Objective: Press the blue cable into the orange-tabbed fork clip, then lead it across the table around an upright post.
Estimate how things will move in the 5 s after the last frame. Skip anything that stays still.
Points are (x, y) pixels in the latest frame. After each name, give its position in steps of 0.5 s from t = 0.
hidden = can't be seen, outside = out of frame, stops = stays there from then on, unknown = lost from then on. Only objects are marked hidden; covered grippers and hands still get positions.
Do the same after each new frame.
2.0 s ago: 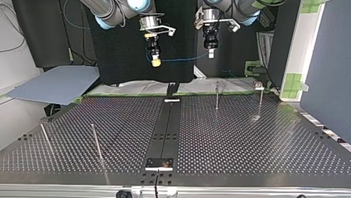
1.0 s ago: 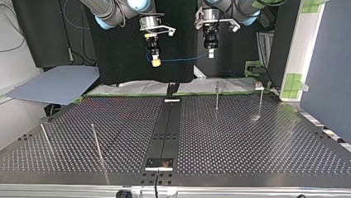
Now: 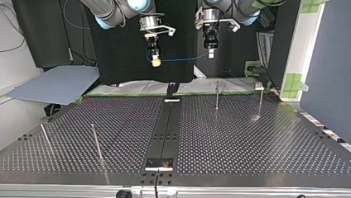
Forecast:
blue cable: (190, 59) (190, 59) (190, 58) (190, 56) (190, 55) (190, 60) (192, 68) (196, 75) (199, 77) (200, 79) (201, 81)
robot's left gripper: (211, 57) (211, 57) (211, 52) (211, 52) (211, 52) (212, 54) (217, 63) (222, 70) (226, 73) (219, 73) (221, 79)
robot's right gripper: (157, 63) (157, 63) (157, 63) (157, 63) (157, 59) (155, 60) (157, 74) (162, 79) (165, 81) (167, 84) (168, 83)

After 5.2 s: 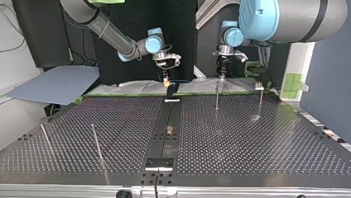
blue cable: (202, 83) (203, 83) (203, 84) (202, 84) (202, 90) stops
robot's left gripper: (222, 81) (226, 82) (228, 87) (228, 89) (229, 94) (232, 95) (233, 95) (232, 91) (229, 85) stops
robot's right gripper: (167, 83) (167, 84) (166, 85) (163, 88) (160, 93) (157, 95) stops

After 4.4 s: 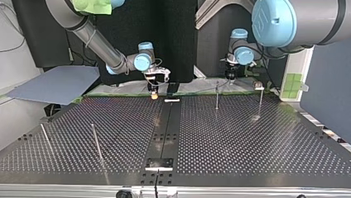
robot's left gripper: (230, 82) (229, 85) (227, 82) (225, 81) (224, 81) (220, 80) (216, 80) (219, 82) (218, 82) (211, 83) (209, 82)

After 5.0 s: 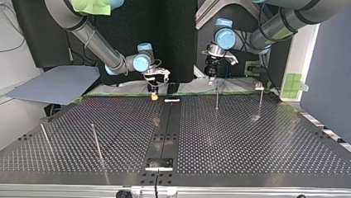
robot's left gripper: (209, 82) (207, 85) (203, 90) (202, 94) (203, 94) (204, 95) (203, 95) (203, 95) (203, 94) (201, 97) (201, 95)

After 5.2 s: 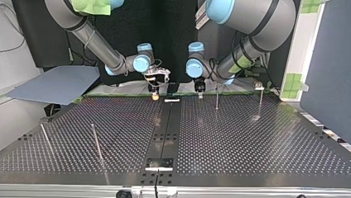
blue cable: (200, 96) (201, 95) (201, 94) (199, 96) (197, 99) (195, 102) (191, 105) (187, 110) (183, 117) (177, 126) (172, 132)
robot's left gripper: (201, 95) (203, 95) (202, 95) (196, 98) (192, 105) (189, 111) (187, 111) (182, 118) (174, 128) (170, 136) (167, 140)
robot's right gripper: (156, 96) (156, 96) (156, 96) (155, 102) (155, 106) (152, 114) (146, 123) (140, 131) (131, 137) (119, 145) (108, 149)

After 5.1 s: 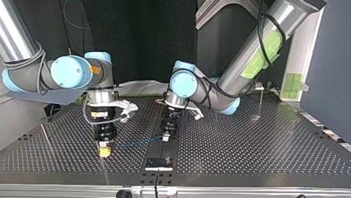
blue cable: (171, 133) (165, 138) (160, 138) (154, 140) (149, 142) (144, 142) (140, 139) (140, 139) (143, 138) (145, 136) (145, 136)
robot's left gripper: (166, 140) (160, 146) (151, 146) (145, 150) (143, 149) (140, 149) (137, 143) (137, 143) (139, 145) (140, 142) (143, 142)
robot's right gripper: (107, 150) (100, 151) (91, 152) (82, 153) (73, 154) (65, 154) (57, 154) (58, 147) (66, 139) (78, 127) (78, 123)

